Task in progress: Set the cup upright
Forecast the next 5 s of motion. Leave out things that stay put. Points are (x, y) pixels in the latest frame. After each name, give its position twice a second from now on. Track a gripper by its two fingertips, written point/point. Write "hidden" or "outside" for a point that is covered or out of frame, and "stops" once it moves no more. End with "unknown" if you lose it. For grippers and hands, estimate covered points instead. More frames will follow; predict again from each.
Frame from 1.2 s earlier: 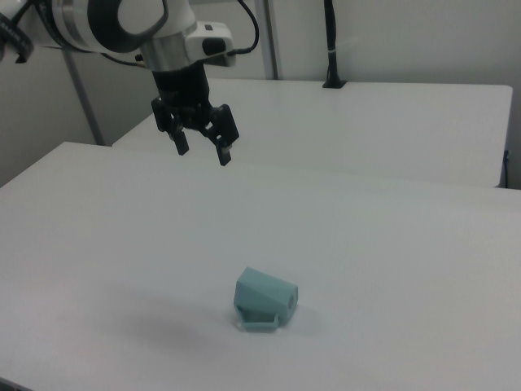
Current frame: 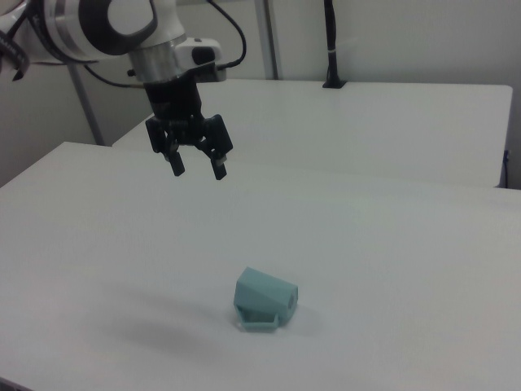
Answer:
teal cup with handle: (265, 298) (265, 298) (265, 298) (265, 298) (265, 298) (265, 298) (265, 298) (267, 297) (263, 286) (256, 269) (245, 257)
black robot gripper: (179, 174)/(221, 178) (180, 200)/(214, 195) (181, 226)/(206, 211) (196, 252)/(215, 233) (215, 275)/(232, 254) (231, 290)/(247, 267) (247, 292)/(262, 275) (258, 287)/(265, 278) (260, 275)/(264, 271) (256, 260)/(261, 257) (249, 250)/(254, 248)

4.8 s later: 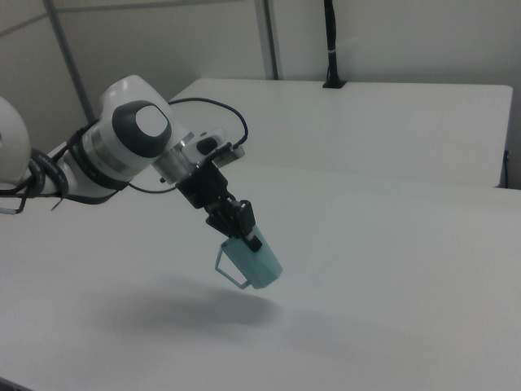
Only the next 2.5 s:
teal cup with handle: (251, 258) (233, 255) (215, 252) (197, 249) stops
black robot gripper: (254, 250)/(259, 248) (237, 249)/(242, 248) (221, 247)/(226, 249) (204, 246)/(209, 250) (201, 231)/(212, 239) (198, 215)/(217, 228)

